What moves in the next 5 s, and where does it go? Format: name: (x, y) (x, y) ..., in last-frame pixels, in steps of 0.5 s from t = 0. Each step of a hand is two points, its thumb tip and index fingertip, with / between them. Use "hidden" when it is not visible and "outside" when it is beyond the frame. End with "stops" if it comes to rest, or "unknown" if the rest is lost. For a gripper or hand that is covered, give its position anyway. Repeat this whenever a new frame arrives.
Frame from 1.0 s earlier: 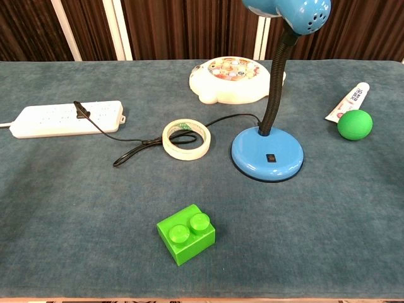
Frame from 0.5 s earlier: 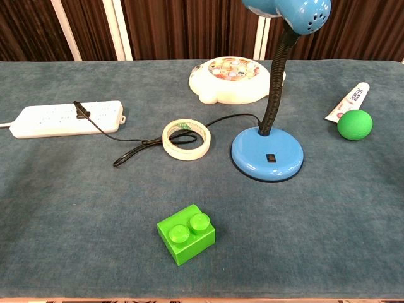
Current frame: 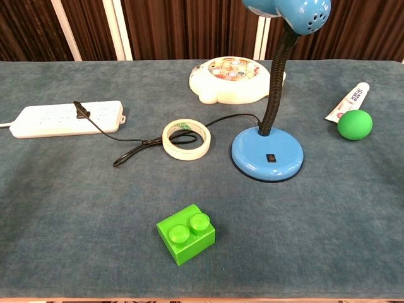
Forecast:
right robot hand: outside outside (365, 172)/(329, 131) (324, 182)/(294, 144) (309, 186)/(279, 149) (303, 188)/(272, 153) (299, 192)/(268, 156) (299, 194)/(267, 157) (300, 194)/(268, 158) (310, 180)/(279, 145) (345, 141)/(315, 102)

